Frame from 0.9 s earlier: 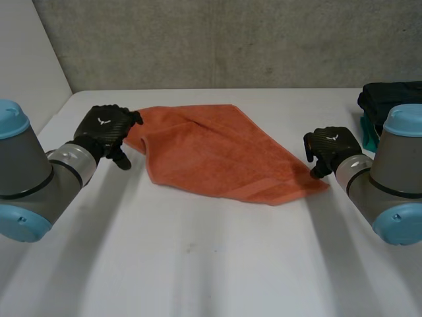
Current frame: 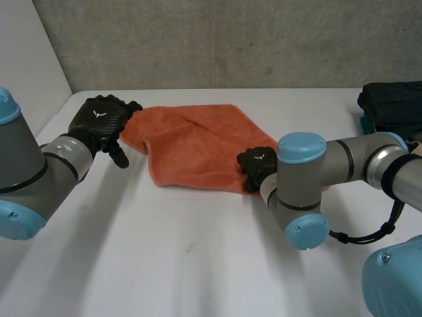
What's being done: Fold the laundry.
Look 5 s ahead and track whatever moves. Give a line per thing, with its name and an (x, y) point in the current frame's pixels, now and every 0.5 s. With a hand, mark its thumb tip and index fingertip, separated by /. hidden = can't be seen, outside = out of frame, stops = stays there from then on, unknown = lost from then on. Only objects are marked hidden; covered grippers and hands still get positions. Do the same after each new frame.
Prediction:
orange towel: (210, 149) (204, 127) (206, 112) (241, 129) (240, 164) (233, 173) (228, 171) (241, 158) (255, 136) (229, 148) (211, 159)
left robot hand: (124, 164)/(140, 108) (127, 178)/(140, 129) (125, 182)/(135, 143) (104, 142)/(108, 127) (118, 162)/(127, 135) (121, 169)/(132, 126) (118, 172)/(129, 126) (125, 190)/(138, 143) (139, 201)/(151, 160) (118, 159)/(123, 139) (82, 122)/(86, 111)
right robot hand: (249, 189)/(243, 173) (230, 92)/(221, 81) (228, 15)/(218, 8) (297, 15)/(290, 6) (320, 99)/(315, 87) (329, 170)/(310, 142) (318, 168)/(302, 142) (309, 115)/(300, 96) (310, 54)/(304, 37) outside (333, 133)/(323, 119)

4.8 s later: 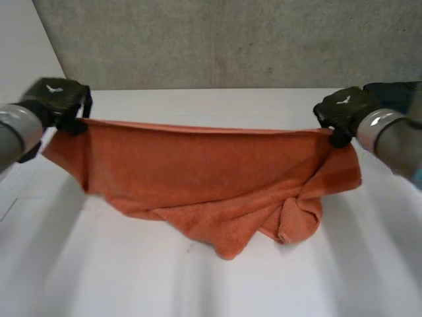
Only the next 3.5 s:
orange towel: (212, 176) (208, 133) (206, 107) (213, 141) (218, 145) (222, 159) (214, 107) (210, 78)
left robot hand: (82, 127)/(86, 117) (83, 115)/(86, 103) (85, 118)/(88, 105) (85, 169)/(92, 155) (74, 156)/(79, 143) (62, 144)/(67, 133) (70, 142)/(75, 131) (77, 112)/(79, 100)
right robot hand: (336, 141)/(325, 127) (329, 121)/(320, 107) (323, 116)/(315, 102) (321, 167)/(316, 150) (346, 170)/(343, 150) (378, 147)/(367, 134) (375, 139)/(365, 127) (347, 110)/(344, 96)

